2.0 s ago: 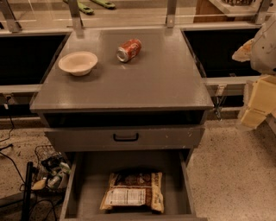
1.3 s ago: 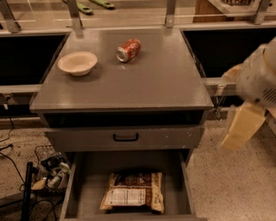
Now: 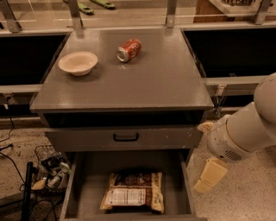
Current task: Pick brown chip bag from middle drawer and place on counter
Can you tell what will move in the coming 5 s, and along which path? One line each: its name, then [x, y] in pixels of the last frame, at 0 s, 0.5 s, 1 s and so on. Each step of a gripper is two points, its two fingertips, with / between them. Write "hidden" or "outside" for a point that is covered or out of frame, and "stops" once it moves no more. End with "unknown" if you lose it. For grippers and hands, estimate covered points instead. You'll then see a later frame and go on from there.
robot gripper: [197, 190]/[198, 128] [192, 191]/[194, 129] [182, 193]/[185, 133] [176, 195]/[180, 136] [174, 198]/[182, 137] [169, 196]/[176, 137] [165, 194]/[171, 137] [162, 195]/[167, 139] [161, 197]/[166, 141] [156, 202]/[162, 148] [154, 205]/[160, 152]

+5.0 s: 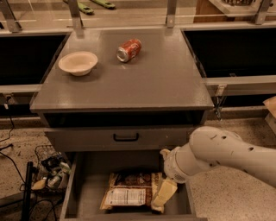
robot gripper: [154, 205]/[160, 152] [146, 208]/[155, 157] [144, 209]/[153, 158] [134, 214]/[144, 166] [127, 211]/[138, 165] [127, 211]/[139, 167] [127, 211]/[139, 168] [127, 209]/[139, 169] [128, 205]/[138, 171] [128, 206]/[138, 172] [127, 208]/[138, 174]

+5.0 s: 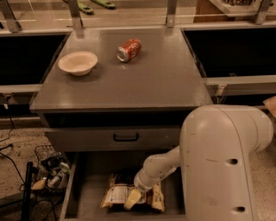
brown chip bag: [133, 191] [133, 190] [134, 189] [133, 189] [133, 189] [135, 179] [136, 177] [144, 181] [146, 183] [153, 180] [166, 176]
robot gripper: [127, 208]/[138, 174] [127, 205]/[137, 178] [128, 201]/[135, 183] [128, 201]/[134, 186] [129, 202]/[134, 187] [131, 189]/[135, 176] [132, 185]/[136, 173] [139, 190]/[144, 176] [141, 191]/[146, 177] [147, 188]/[152, 175] [160, 184]/[166, 171]

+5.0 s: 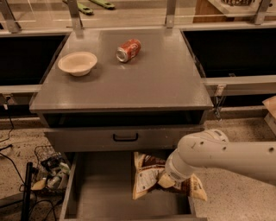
brown chip bag: [166, 176] [181, 168] [182, 167] [187, 166] [187, 158] [190, 150] [190, 151] [196, 139] [202, 127] [203, 121] [194, 119]
robot gripper: [160, 184]/[166, 171] [173, 175]/[179, 162] [174, 174]/[180, 161] [178, 177]/[184, 162] [179, 169]/[185, 155] [181, 159]/[188, 146] [181, 160]/[188, 146] [187, 148]/[194, 135] [193, 136]/[200, 123] [194, 130]/[201, 117] [185, 128]/[193, 115]

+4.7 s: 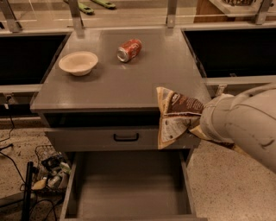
brown chip bag: [200, 123] [191, 117] [195, 108] [202, 103] [194, 94] [180, 83] [172, 77] [167, 74] [163, 74] stops
robot gripper: [191, 132]/[198, 119] [183, 127]/[190, 114] [187, 118]/[194, 105] [193, 112]/[201, 99] [186, 103]/[193, 89] [171, 91]/[177, 77] [165, 85]/[170, 71] [159, 81]/[165, 68] [156, 80]/[161, 67] stops

